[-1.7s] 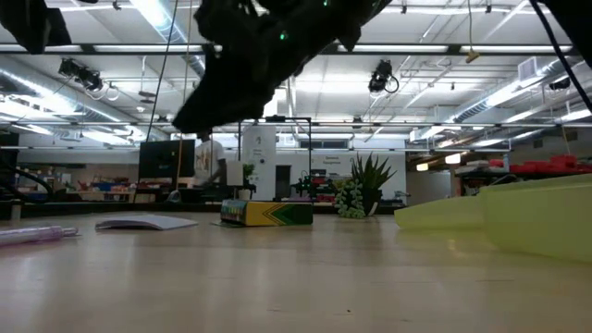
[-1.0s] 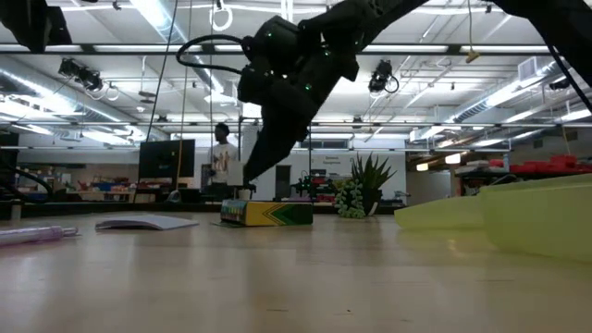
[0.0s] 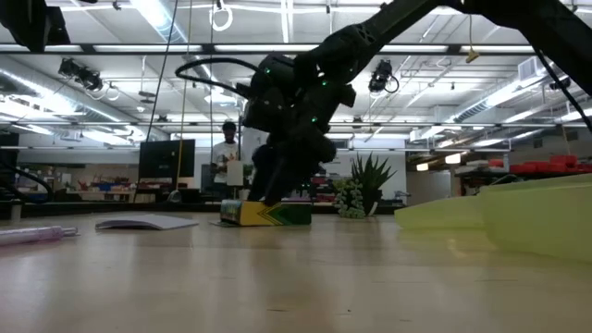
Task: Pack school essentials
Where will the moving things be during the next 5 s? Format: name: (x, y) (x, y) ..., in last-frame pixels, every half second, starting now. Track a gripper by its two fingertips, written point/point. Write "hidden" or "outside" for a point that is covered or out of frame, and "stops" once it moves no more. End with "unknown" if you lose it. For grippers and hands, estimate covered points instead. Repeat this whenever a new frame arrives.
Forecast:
yellow and green crayon box: (265, 213) (265, 213) (269, 192) (275, 158) (293, 123) (381, 95) (521, 68) hidden hidden hidden hidden
robot's left gripper: (38, 51)/(23, 24) (37, 51)/(23, 24) (37, 51)/(23, 24) (34, 55)/(20, 29) (38, 56)/(23, 31) (56, 61)/(41, 40) (81, 65)/(69, 49) (83, 65)/(73, 50) (77, 64)/(66, 48) stops
robot's right gripper: (266, 206)/(248, 206) (271, 223)/(253, 220) (272, 219)/(256, 217) (273, 175)/(259, 179) (292, 120)/(281, 137) (381, 89)/(354, 124) (582, 53)/(497, 109) outside outside outside outside

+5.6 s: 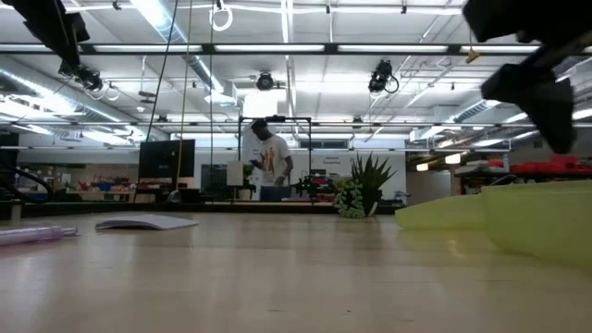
small white paper notepad: (147, 222) (147, 222) (147, 222) (147, 222) (147, 222) (147, 222) (147, 222) (148, 223) (155, 223) (159, 223) (161, 223)
robot's left gripper: (77, 64)/(65, 48) (98, 63)/(89, 50) (125, 32)/(111, 16) (121, 54)/(110, 32) (117, 58)/(109, 35) (109, 42)/(98, 13) stops
robot's right gripper: outside/(575, 152) (464, 98)/(415, 133) (327, 127)/(320, 144) (261, 141)/(270, 152) (178, 154)/(205, 158) (141, 193)/(174, 191) (133, 209)/(168, 211) (147, 225)/(179, 221) (168, 241)/(193, 234) (170, 232)/(192, 226) (174, 232)/(194, 226)

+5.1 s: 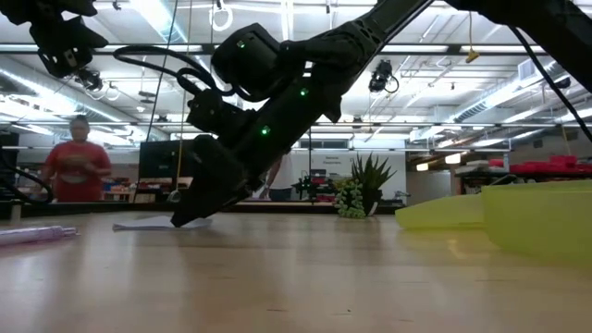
small white paper notepad: (162, 223) (166, 223) (166, 223) (166, 223) (166, 223) (166, 223) (166, 223) (167, 224) (180, 226) (231, 229) (280, 230)
robot's left gripper: (106, 44)/(95, 14) (106, 44)/(95, 14) (106, 45)/(94, 15) (106, 44)/(94, 15) (106, 44)/(95, 14) (106, 44)/(94, 14) (104, 43)/(91, 13) (100, 42)/(86, 11) (79, 61)/(62, 29) (70, 60)/(53, 24) (71, 58)/(53, 22)
robot's right gripper: (175, 230)/(194, 224) (204, 207)/(217, 205) (191, 194)/(208, 195) (180, 203)/(198, 202) (171, 209)/(191, 207) (173, 211)/(193, 209) (173, 211)/(193, 209) (174, 213)/(192, 210) (200, 239)/(214, 233) (297, 237)/(289, 231) (284, 162)/(269, 169)

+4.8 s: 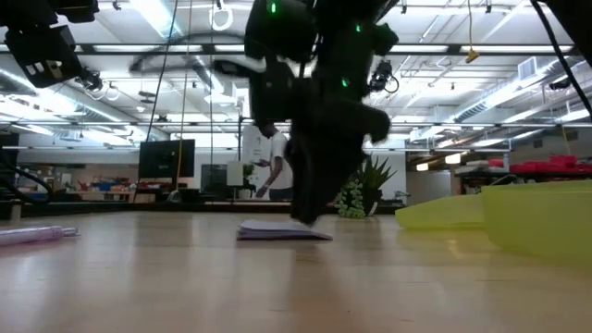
small white paper notepad: (280, 230) (280, 230) (280, 230) (285, 231) (287, 229) (296, 223) (303, 209) (319, 188) (388, 163) (469, 137) (540, 121)
robot's left gripper: (71, 58)/(53, 23) (71, 47)/(55, 8) (73, 47)/(59, 8) (73, 55)/(61, 17) (60, 47)/(47, 6) (59, 41)/outside (59, 42)/outside (59, 42)/outside (59, 43)/outside (61, 46)/(47, 3) (73, 56)/(63, 18)
robot's right gripper: (311, 223)/(298, 220) (250, 139)/(227, 160) (262, 178)/(223, 198) (273, 225)/(232, 236) (264, 240)/(240, 240) (254, 238)/(254, 238) (265, 207)/(265, 207) (276, 177)/(276, 177) (301, 93)/(301, 93) (367, 66)/(367, 66) (485, 89)/(485, 89)

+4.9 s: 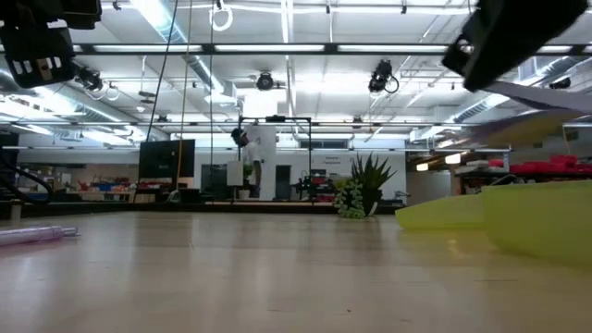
small white paper notepad: (534, 117) (567, 140) (569, 180) hidden hidden hidden hidden hidden hidden hidden hidden
robot's left gripper: (71, 55)/(60, 17) (76, 57)/(66, 20) (73, 59)/(64, 21) (72, 56)/(63, 17) (72, 54)/(62, 15) (56, 109)/(43, 80) outside outside outside outside outside
robot's right gripper: (468, 89)/(468, 89) (487, 89)/(487, 89) (518, 137)/(518, 137) (560, 177)/(560, 177) outside/(585, 186) (551, 131)/(528, 148) (451, 63)/(443, 79) (444, 63)/(437, 79) stops

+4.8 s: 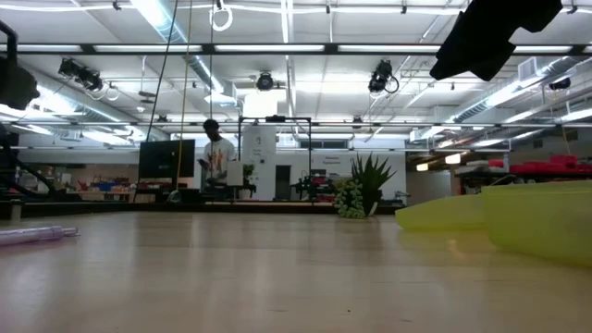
green-handled scissors: hidden hidden (9, 209) (11, 179) (79, 121) (213, 91) (342, 90) (464, 92) (540, 105) (556, 131) (572, 157)
robot's left gripper: outside outside outside outside (122, 130)/(122, 119) (241, 99)/(250, 84) (365, 93)/(384, 76) (481, 91)/(511, 70) (533, 90)/(567, 67) (581, 101)/outside outside
robot's right gripper: (442, 62)/(435, 78) (439, 59)/(433, 75) (439, 59)/(433, 75) (441, 64)/(434, 79) (459, 61)/(452, 75) (483, 63)/(477, 75) (487, 33)/(481, 48) (493, 23)/(487, 38) (489, 24)/(484, 38) stops

